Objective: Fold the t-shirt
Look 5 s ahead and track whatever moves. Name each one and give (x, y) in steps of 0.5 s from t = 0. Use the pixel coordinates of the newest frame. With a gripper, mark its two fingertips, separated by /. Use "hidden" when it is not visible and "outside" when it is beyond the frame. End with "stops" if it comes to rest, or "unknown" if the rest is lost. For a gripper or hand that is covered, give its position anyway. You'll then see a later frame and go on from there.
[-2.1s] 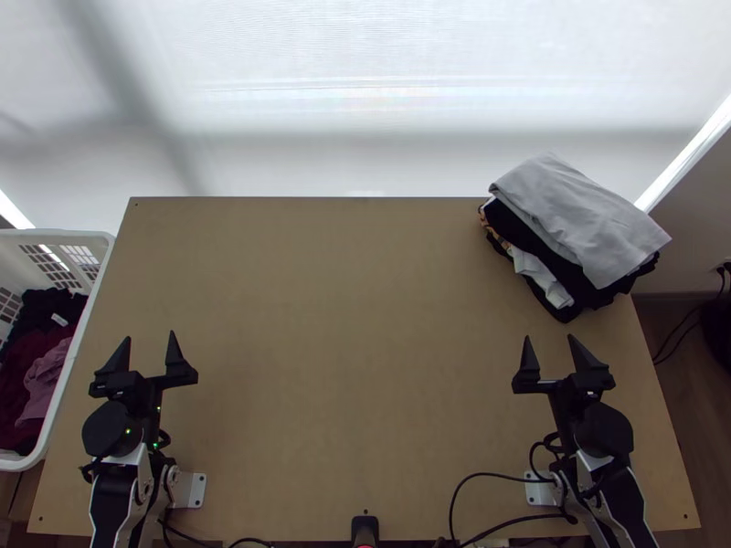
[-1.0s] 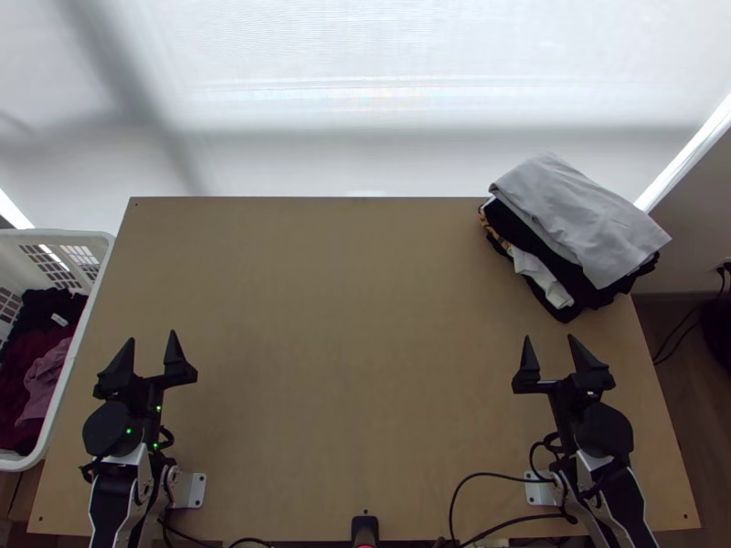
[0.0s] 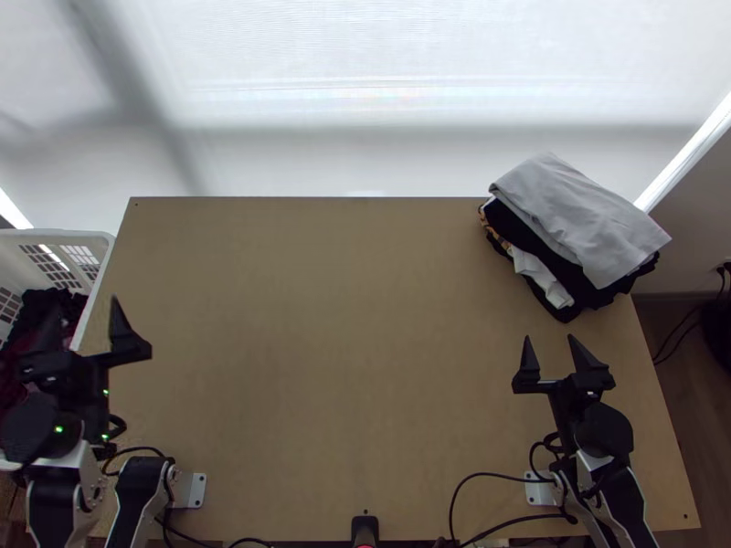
purple t-shirt: hidden hidden (46, 380) (46, 380) (46, 380) (47, 379) (49, 374) (39, 325) (64, 268) (144, 245) (235, 279)
robot's left gripper: (90, 296)/(90, 296) (19, 283)/(19, 283) outside outside (24, 361)/(24, 361) (44, 366)/(44, 366) (39, 355)/(39, 355) outside (34, 169)/(34, 169) (163, 160)/(220, 161) (329, 219)/(379, 237)

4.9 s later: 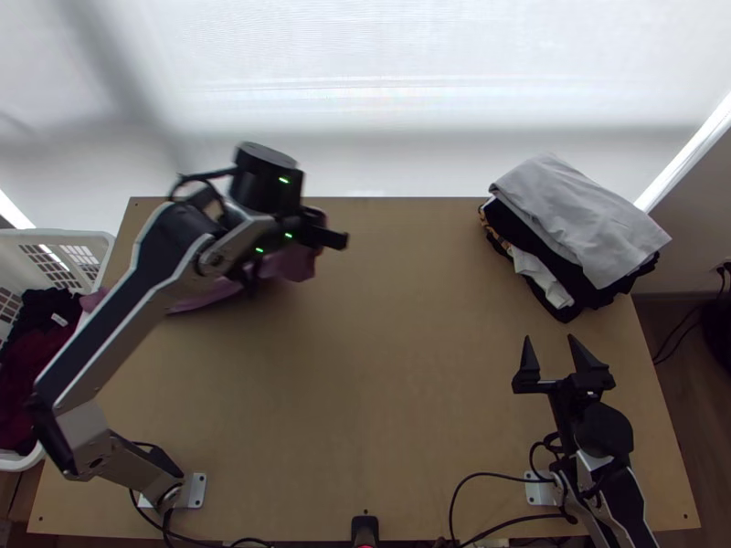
purple t-shirt: (224, 275) (280, 295) (278, 297) stops
robot's left gripper: (298, 206)/(350, 221) (419, 275)/(462, 300) (343, 276)/(383, 290) (294, 313)/(332, 325) (318, 281)/(318, 281) (222, 250)/(222, 250) (149, 292)/(149, 292) (150, 306)/(150, 306) (154, 308)/(154, 308) (161, 315)/(161, 315) (159, 317)/(159, 317)
robot's right gripper: (549, 334)/(549, 334) (549, 334)/(549, 334) (549, 334)/(549, 334) (549, 334)/(549, 334) (549, 334)/(549, 334) (549, 334)/(549, 334) (549, 334)/(549, 334) (546, 334)/(546, 334) (532, 328)/(532, 328) (460, 308)/(460, 308) (380, 318)/(380, 318)

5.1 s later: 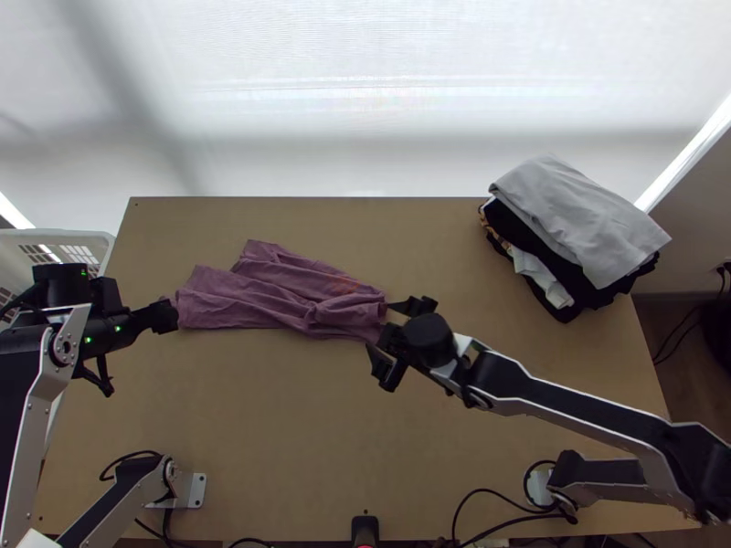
robot's right gripper: (373, 323)/(373, 323) (346, 322)/(346, 322) (323, 312)/(323, 312) (315, 322)/(315, 322) (321, 313)/(321, 313) (321, 310)/(321, 310) (321, 309)/(321, 309) (324, 299)/(324, 299) (323, 299)/(323, 299) (321, 305)/(321, 305) (324, 308)/(324, 308)

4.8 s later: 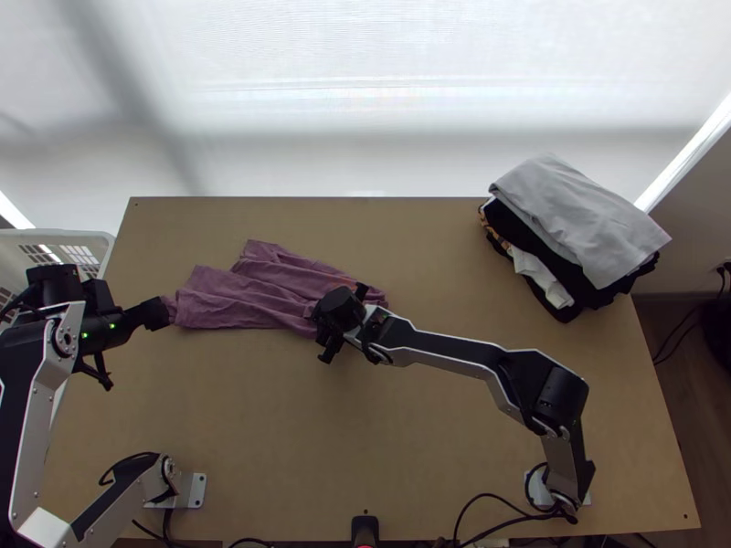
purple t-shirt: (273, 297) (273, 297) (276, 296) (279, 294) (280, 293) (283, 292) (280, 283) (272, 250) (289, 204) (312, 251) (334, 323)
robot's left gripper: (150, 318)/(150, 318) (151, 318)/(151, 318) (155, 314)/(155, 314) (160, 319)/(160, 319) (170, 316)/(170, 316) (193, 314)/(193, 314) (163, 273)/(163, 273) (108, 206)/(108, 206) (2, 163)/(55, 134) outside outside
robot's right gripper: (322, 308)/(322, 308) (327, 302)/(327, 302) (347, 265)/(347, 265) (370, 252)/(370, 252) (371, 252)/(371, 252) (372, 251)/(372, 251) (398, 226)/(398, 226) (439, 189)/(439, 189) (490, 129)/(490, 129) (642, 104)/(642, 104) outside

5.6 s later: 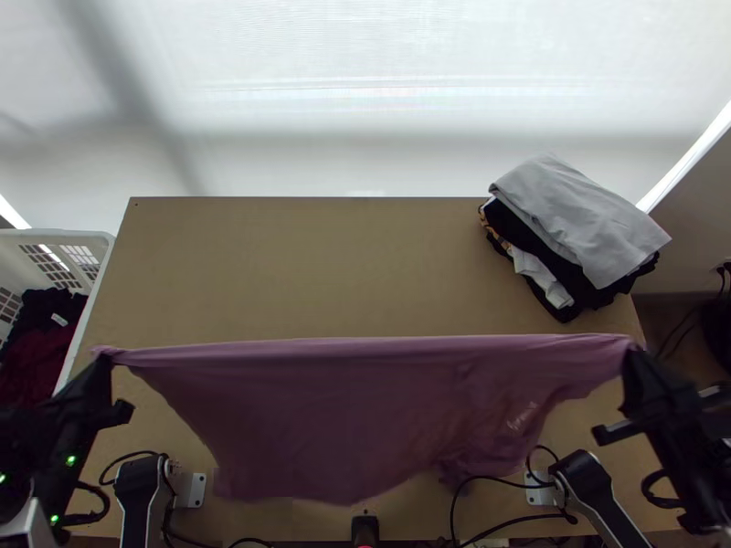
purple t-shirt: (361, 409) (357, 387) (354, 365) (353, 348) (354, 322) stops
robot's left gripper: (78, 358)/(126, 342) (104, 319)/(147, 302) (165, 286)/(172, 283) (166, 270)/(202, 255) (192, 242)/(198, 239) (203, 230)/(203, 230) (178, 228)/(178, 228) (181, 288)/(181, 288) (179, 298)/(179, 298) (181, 309)/(181, 309) (180, 344)/(180, 344)
robot's right gripper: (628, 333)/(628, 333) (545, 296)/(545, 296) (501, 261)/(501, 261) (492, 239)/(492, 239) (485, 219)/(485, 219) (481, 212)/(481, 212) (514, 228)/(514, 228) (509, 325)/(509, 325) (501, 370)/(501, 370) (496, 369)/(496, 369) (492, 370)/(492, 370)

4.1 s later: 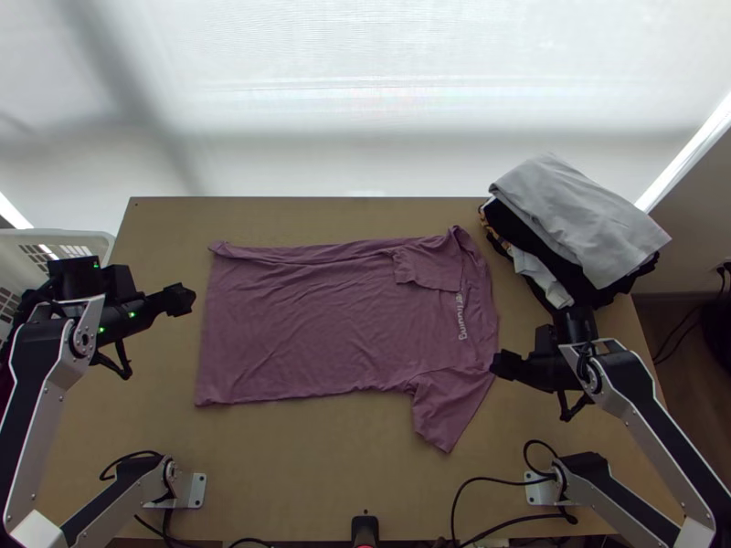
purple t-shirt: (352, 323) (352, 323) (352, 323) (352, 323) (352, 323) (352, 323) (351, 314) (345, 282) (357, 289) (370, 295) (383, 356)
robot's left gripper: (178, 298)/(178, 298) (182, 311)/(182, 311) (178, 355)/(178, 355) (182, 397)/(182, 397) (195, 403)/(195, 403) (205, 394)/(205, 394) (194, 362)/(194, 362) (143, 277)/(184, 265) (47, 166)/(98, 150) outside outside
robot's right gripper: (500, 369)/(500, 369) (495, 370)/(495, 370) (492, 369)/(492, 369) (488, 372)/(488, 372) (486, 369)/(486, 369) (486, 369)/(486, 369) (496, 353)/(496, 353) (535, 238)/(535, 238) (595, 130)/(595, 130) (724, 109)/(724, 109) outside

